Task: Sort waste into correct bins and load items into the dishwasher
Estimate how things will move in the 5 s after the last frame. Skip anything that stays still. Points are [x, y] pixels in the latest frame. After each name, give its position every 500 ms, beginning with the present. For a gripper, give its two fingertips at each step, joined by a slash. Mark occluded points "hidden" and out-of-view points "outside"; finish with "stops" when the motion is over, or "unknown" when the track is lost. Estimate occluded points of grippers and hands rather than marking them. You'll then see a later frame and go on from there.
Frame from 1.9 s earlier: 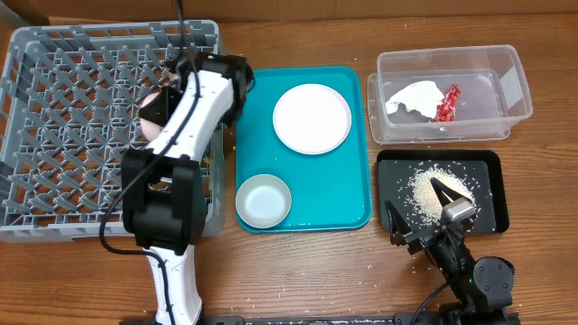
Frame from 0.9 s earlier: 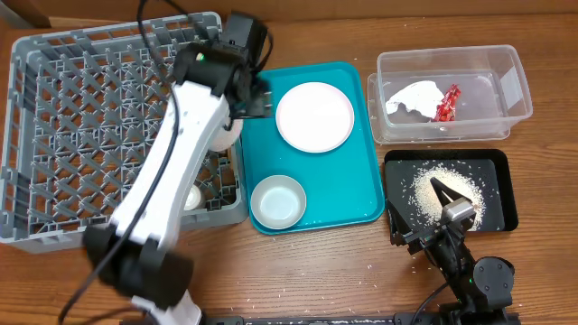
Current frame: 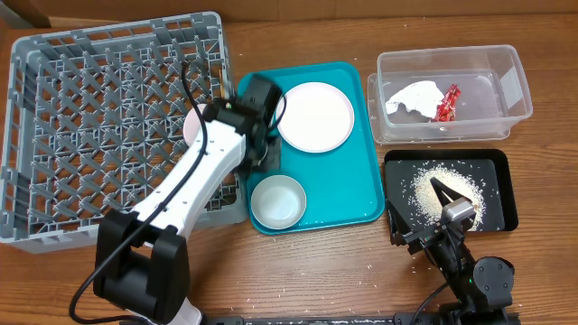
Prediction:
pink bowl: [206, 129] [205, 131] hidden hidden [201, 144] stops
grey bowl: [278, 201] [278, 201] [278, 201] [278, 201] [284, 197] [294, 190] [150, 119] [147, 128] [146, 132] [176, 135] [178, 135]
robot's left gripper: [259, 166]/[259, 166] [242, 187]/[242, 187] [225, 176]/[232, 175] [248, 184]/[271, 183] [258, 204]/[266, 203] [235, 160]/[235, 160] [122, 122]/[122, 122] [130, 130]/[130, 130] [130, 128]/[131, 129] [159, 133]/[180, 136] [256, 96]/[288, 93]

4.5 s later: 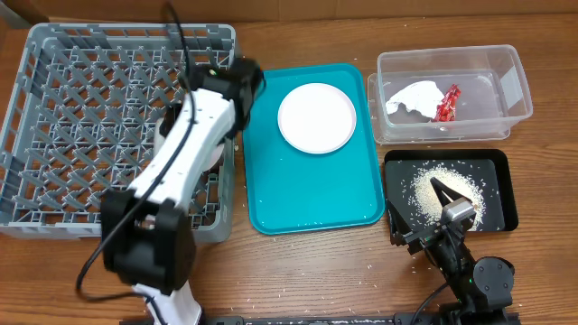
pale pink plate: [317, 118] [317, 118] [276, 111] [236, 104] [160, 99] [121, 109] [125, 142] [121, 146] stops
robot's left gripper: [159, 133]/[180, 136] [256, 96]/[288, 93] [279, 138]/[290, 137] [233, 110]/[234, 110] [103, 88]/[103, 88] [88, 111]/[89, 111] [99, 101]/[150, 105] [198, 120]/[260, 135] [212, 120]/[274, 140] [178, 121]/[237, 143] [184, 181]/[235, 199]

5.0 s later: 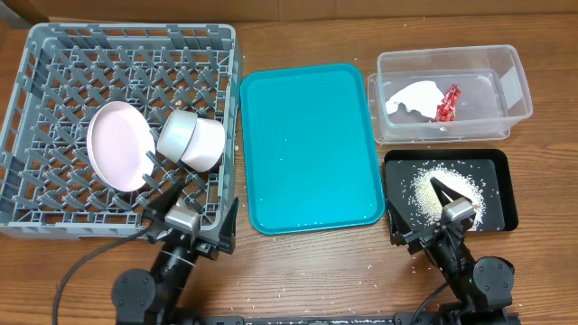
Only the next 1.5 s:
robot's left gripper: [184, 181]/[235, 199] [193, 184]/[240, 200] stops

